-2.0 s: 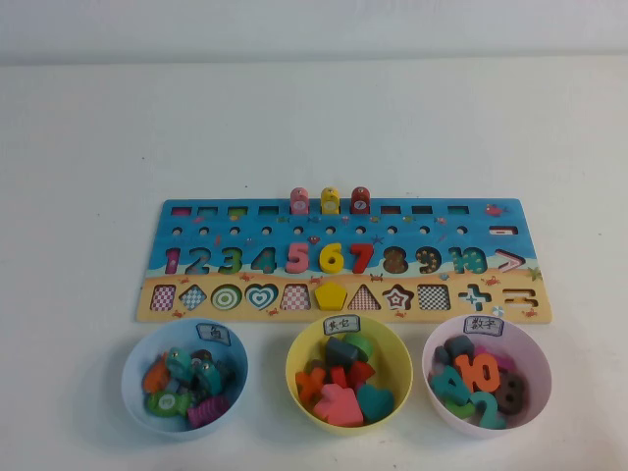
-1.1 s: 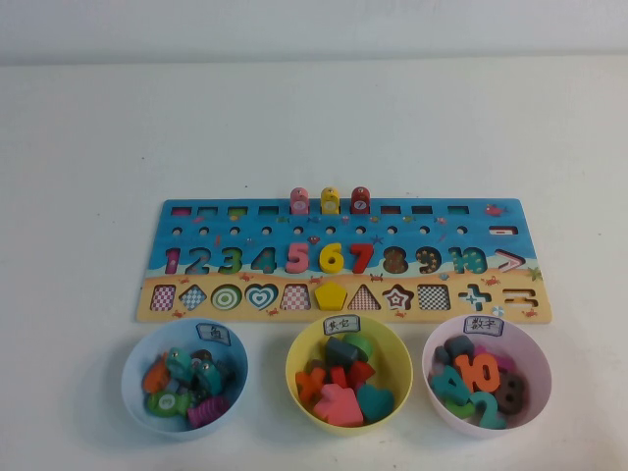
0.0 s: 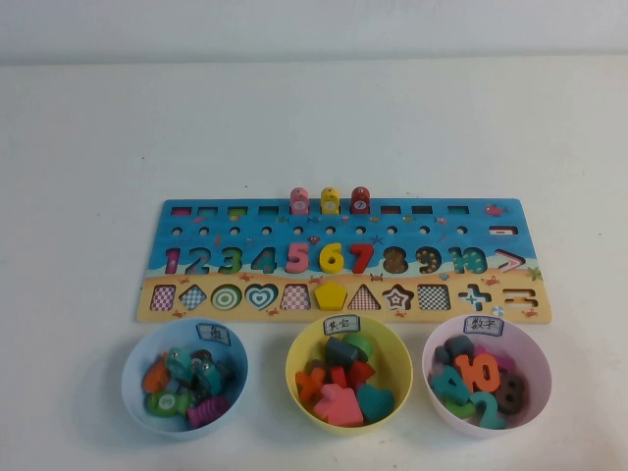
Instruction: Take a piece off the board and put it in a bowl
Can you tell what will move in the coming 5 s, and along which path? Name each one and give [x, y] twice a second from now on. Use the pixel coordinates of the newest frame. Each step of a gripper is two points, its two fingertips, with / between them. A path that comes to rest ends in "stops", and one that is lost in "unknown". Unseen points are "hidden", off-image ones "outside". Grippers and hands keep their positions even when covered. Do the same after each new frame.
robot's left gripper: outside outside outside outside [147, 191]/[147, 191] [211, 188]/[212, 191] [224, 174]/[230, 207] [271, 194]/[269, 228] [294, 225]/[290, 261] [296, 233]/[296, 280] [294, 238]/[294, 284]

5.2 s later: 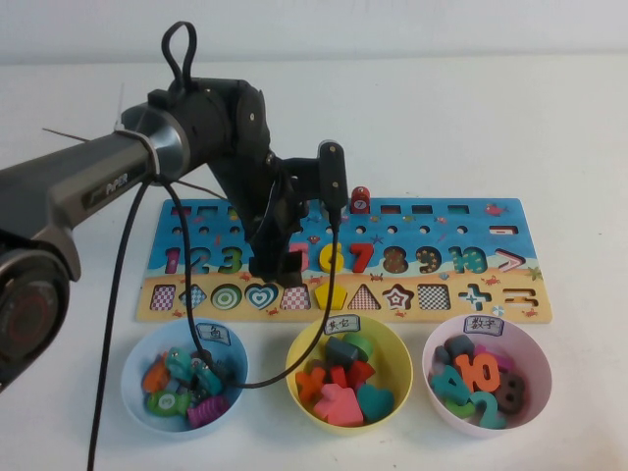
robot's left gripper: [292, 235]/[293, 281] [297, 244]/[299, 282] [297, 247]/[299, 278] [298, 244]/[300, 276] [298, 236]/[300, 268] [298, 236]/[300, 268] [298, 238]/[300, 270] [297, 243]/[299, 276] [297, 244]/[299, 277] [296, 245]/[298, 278] [292, 240]/[293, 283]

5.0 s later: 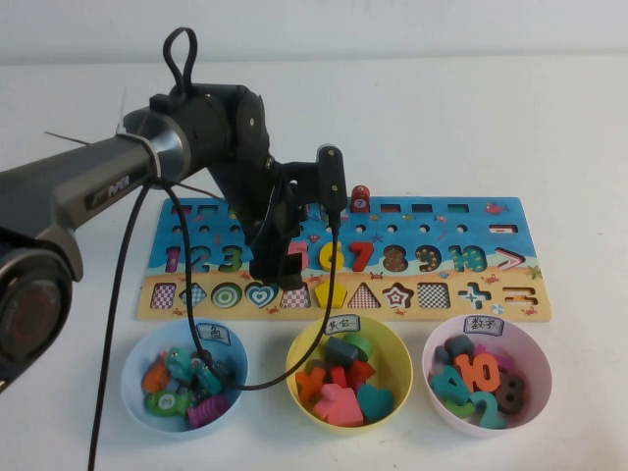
pink number 5 piece: [297, 256] [297, 256] [297, 256] [297, 256] hidden hidden hidden hidden [515, 406] [519, 409] [520, 410]
robot's left gripper: [292, 240]/[293, 283] [292, 230]/[293, 273] [290, 224]/[292, 268] [296, 232]/[299, 275] [299, 244]/[301, 268] [296, 243]/[298, 266] [290, 229]/[291, 253] [420, 303]/[420, 332] [494, 330]/[491, 380] [416, 265]/[417, 269] [299, 240]/[299, 241]

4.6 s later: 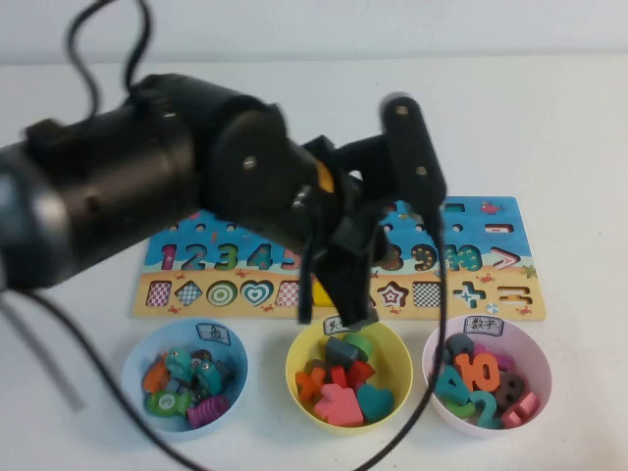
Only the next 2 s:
robot's left gripper: [383, 258]/[383, 260] [284, 265]/[284, 266] [188, 268]/[188, 268] [5, 319]/[6, 320] outside

